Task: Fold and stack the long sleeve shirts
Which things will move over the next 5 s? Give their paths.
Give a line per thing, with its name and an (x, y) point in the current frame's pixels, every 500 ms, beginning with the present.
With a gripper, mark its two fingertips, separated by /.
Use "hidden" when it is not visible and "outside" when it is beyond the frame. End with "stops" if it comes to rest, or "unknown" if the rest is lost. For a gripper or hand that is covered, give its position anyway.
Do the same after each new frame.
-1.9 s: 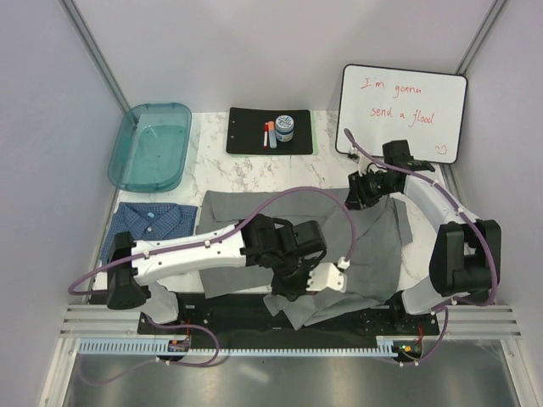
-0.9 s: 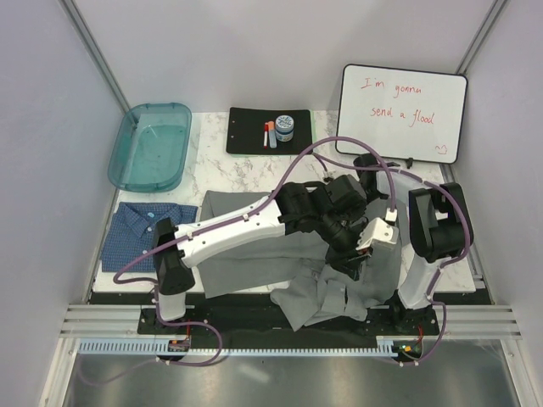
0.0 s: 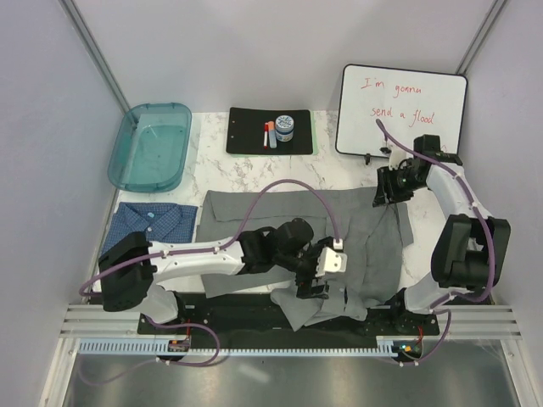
robot's left gripper: (333, 265)/(329, 296) (284, 203)/(292, 230) (247, 196)/(261, 217) (241, 197)/(257, 217) (251, 206)/(261, 225) (350, 271)/(337, 299) (362, 296)/(347, 321) (348, 304)/(348, 304) (357, 277)/(357, 277) (351, 241)/(351, 241) (294, 208)/(294, 208)
robot's right gripper: (373, 205)/(382, 203) (379, 203)/(390, 204) (381, 194)/(383, 194) (387, 200)/(387, 200) (383, 190)/(392, 191) (371, 208)/(375, 208) (362, 224)/(365, 224) (364, 227)/(367, 227) (364, 227)/(368, 226) (368, 211)/(374, 208) (368, 208)/(376, 205)

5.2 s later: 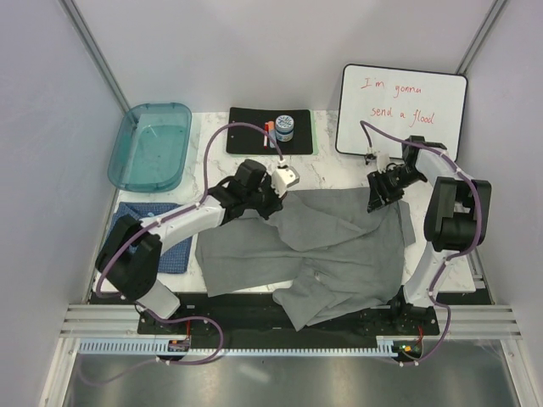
robot's left gripper: (282, 207)/(282, 207) (263, 196)/(263, 197) (241, 201)/(254, 212) (238, 207)/(249, 217) (278, 209)/(278, 209) (332, 286)/(332, 286) (332, 299)/(332, 299) (335, 259)/(335, 259) (269, 212)/(269, 212) (245, 218)/(245, 218) (241, 218)/(248, 225)
robot's right gripper: (368, 210)/(376, 208) (370, 210)/(378, 207) (371, 201)/(379, 198) (361, 206)/(368, 201) (368, 197)/(375, 194) (378, 190)/(384, 187) (353, 211)/(355, 209) (339, 236)/(341, 235) (362, 194)/(372, 188) (364, 211)/(372, 206) (365, 210)/(373, 205)

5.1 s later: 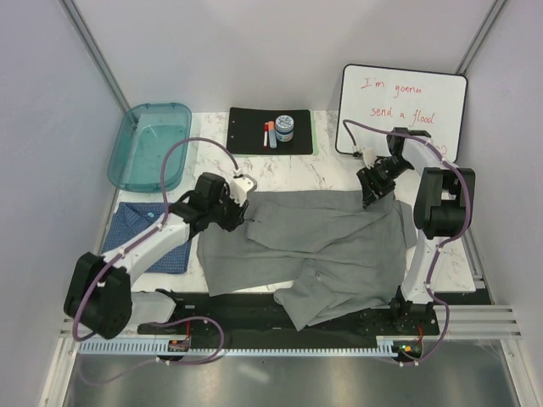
robot's left gripper: (239, 216)/(244, 221) (282, 228)/(286, 234) (259, 223)/(271, 230) (268, 233)/(277, 235) (264, 220)/(264, 220) (229, 216)/(233, 217) (234, 213)/(245, 218) (247, 213)/(257, 218) (241, 209)/(253, 214) (252, 213)/(258, 217) (242, 205)/(242, 205)
robot's right gripper: (363, 207)/(371, 202) (359, 197)/(366, 193) (359, 201)/(366, 196) (360, 205)/(367, 200) (361, 205)/(368, 201) (363, 205)/(369, 201) (364, 209)/(370, 205) (364, 213)/(370, 209) (364, 215)/(370, 211) stops

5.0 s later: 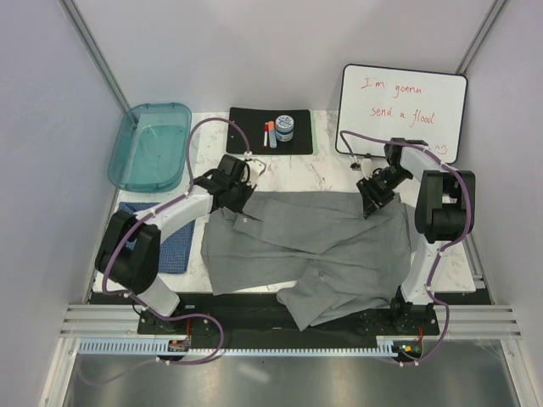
gray long sleeve shirt: (316, 250) (316, 250) (316, 250) (314, 243) (312, 227) (312, 226) (311, 222) (310, 218) (309, 215) stops
robot's left gripper: (242, 205)/(242, 205) (226, 204)/(237, 212) (235, 210)/(245, 218) (234, 202)/(243, 207) (243, 189)/(258, 205) (298, 264)/(294, 289) (317, 271)/(310, 289) (311, 270)/(311, 270) (292, 183)/(292, 183) (294, 179)/(294, 179) (292, 174)/(292, 174)
robot's right gripper: (365, 217)/(370, 214) (365, 217)/(371, 213) (371, 213)/(376, 209) (369, 206)/(374, 203) (370, 191)/(380, 181) (375, 241)/(385, 217) (381, 262)/(386, 240) (377, 265)/(380, 247) (366, 244)/(370, 224) (351, 231)/(358, 215) (347, 225)/(349, 222)

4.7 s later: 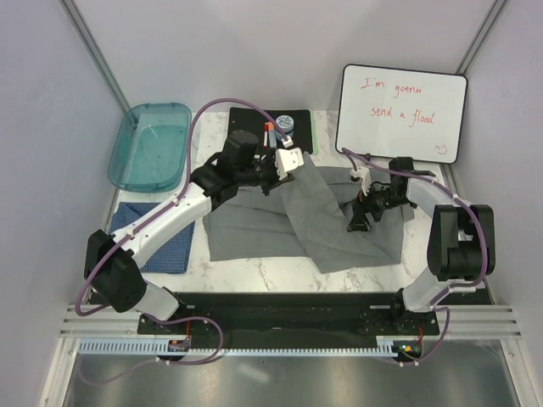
gray long sleeve shirt: (309, 215) (309, 214) (312, 220) (314, 225) (313, 227) (311, 226) (310, 217) (308, 211) stops
robot's left gripper: (294, 178)/(294, 178) (291, 188)/(291, 188) (285, 270)/(281, 282) (225, 253)/(225, 262) (222, 258)/(221, 259) (220, 252)/(220, 252) (220, 218)/(220, 218) (222, 209)/(222, 209) (221, 207)/(221, 207) (220, 204)/(220, 206) (256, 183)/(258, 205)
robot's right gripper: (347, 229)/(354, 214) (350, 220)/(350, 220) (367, 248)/(367, 248) (377, 263)/(377, 263) (383, 264)/(383, 264) (391, 242)/(391, 242) (384, 203)/(384, 203) (371, 181)/(371, 181) (364, 178)/(364, 178) (365, 177)/(365, 177) (361, 181)/(361, 181)

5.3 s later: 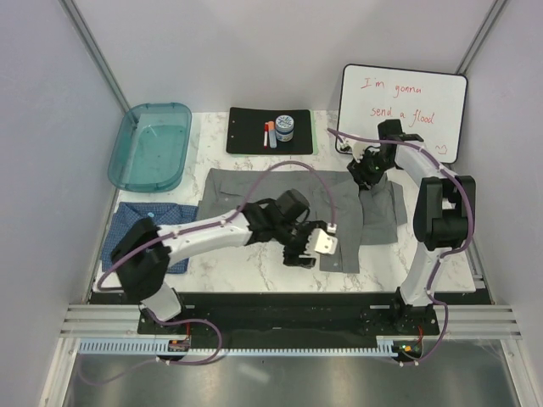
robot's left gripper: (317, 244)/(310, 266) (343, 259)/(339, 276) (343, 268)/(343, 268) (336, 229)/(336, 229) (272, 168)/(272, 168) (256, 190)/(256, 190) (250, 183)/(245, 192) (254, 179)/(252, 195) (243, 182)/(246, 197) (247, 196)/(248, 214) (246, 194)/(246, 194)
robot's right gripper: (355, 189)/(360, 181) (368, 190)/(378, 181) (373, 202)/(381, 198) (384, 205)/(391, 203) (379, 225)/(385, 225) (381, 229)/(388, 228) (380, 208)/(387, 206) (344, 198)/(349, 195) (352, 195)/(357, 192) (342, 191)/(350, 187) (341, 200)/(341, 200)

